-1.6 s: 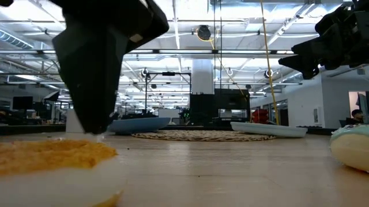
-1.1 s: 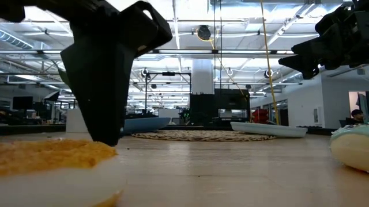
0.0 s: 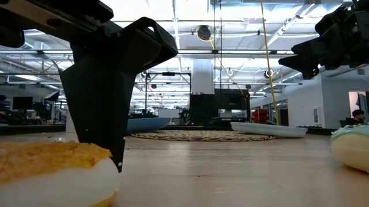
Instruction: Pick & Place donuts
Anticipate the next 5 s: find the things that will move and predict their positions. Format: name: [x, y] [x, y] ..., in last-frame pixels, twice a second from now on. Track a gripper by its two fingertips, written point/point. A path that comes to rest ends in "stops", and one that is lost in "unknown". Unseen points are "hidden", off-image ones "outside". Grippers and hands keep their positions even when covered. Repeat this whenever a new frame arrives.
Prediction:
orange-topped white pastry: [45, 179] [135, 96] [225, 14] [252, 2] [252, 1] [255, 14] [253, 60] [248, 99] [248, 110] [250, 112] [255, 122]
robot's left gripper: [122, 176]/outside [138, 133]/[96, 136] [232, 18]/[229, 16] outside outside [255, 8]/[261, 4] [255, 61]/[261, 59] [250, 98]/[256, 97] [250, 107]/[256, 105] [249, 108]/[256, 106] [247, 109]/[259, 105]

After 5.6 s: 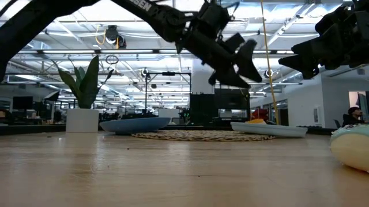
robot's left gripper: [250, 84]/[262, 78] [232, 29]/[241, 20] [203, 6]/outside [157, 29]/[161, 14] [119, 68]/[100, 60] outside outside outside outside outside outside

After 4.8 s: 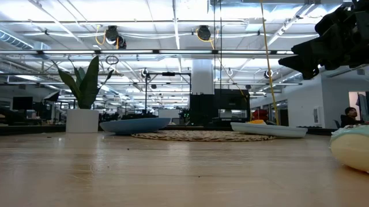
dark-iced donut: hidden hidden hidden [17, 127] [76, 125] [150, 111] [213, 74] [222, 50] [212, 46] [188, 61] [162, 67]
robot's left gripper: outside outside outside [2, 125]/outside [71, 125]/[66, 126] [159, 111]/[158, 111] [215, 70]/[217, 70] [225, 46]/[227, 44] [214, 41]/[217, 41] [191, 59]/[193, 58] [158, 63]/[160, 62]

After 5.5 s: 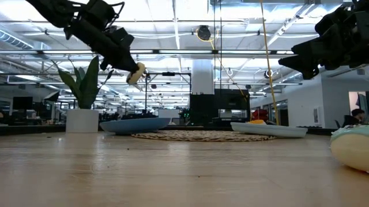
dark-iced donut: [136, 74] [141, 91] [144, 104] [143, 110] [142, 115] [141, 118] [141, 118] hidden hidden hidden hidden
robot's left gripper: [138, 70]/[140, 69] [146, 87]/[148, 86] [146, 105]/[148, 105] [141, 109]/[143, 108] [141, 115]/[143, 115] [143, 118]/[145, 118] [142, 118]/[147, 118] [144, 95]/[154, 91] [126, 12]/outside [104, 33]/[104, 18] [106, 56]/[102, 43]

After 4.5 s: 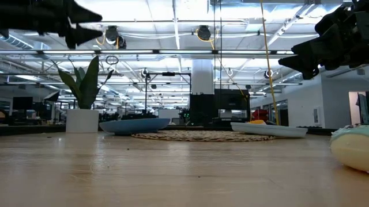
robot's left gripper: [104, 33]/[104, 18] [106, 56]/[102, 43] [104, 62]/[97, 50] [104, 59]/[95, 46] stops
robot's right gripper: [290, 57]/[282, 66] [290, 57]/[282, 66] [290, 57]/[282, 66] [290, 57]/[282, 67] [291, 33]/[281, 49] [283, 1]/[272, 22] outside/[359, 30] outside outside outside outside

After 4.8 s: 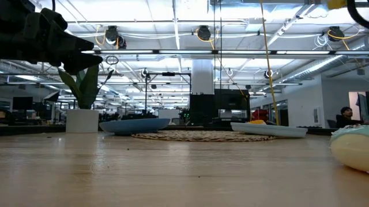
white-iced donut: hidden hidden hidden hidden hidden hidden hidden hidden hidden [213, 39] [208, 58]
robot's left gripper: [104, 58]/[95, 45] [104, 59]/[95, 45] [104, 59]/[95, 45] [104, 59]/[95, 45] [104, 59]/[95, 45] [104, 59]/[95, 45] [104, 59]/[95, 45] [104, 58]/[96, 45] [104, 43]/[95, 27] [104, 46]/[97, 28] [104, 44]/[94, 26]
robot's right gripper: outside outside outside outside outside outside outside outside [277, 36]/[278, 37] [217, 35]/[217, 35] [212, 49]/[212, 49]

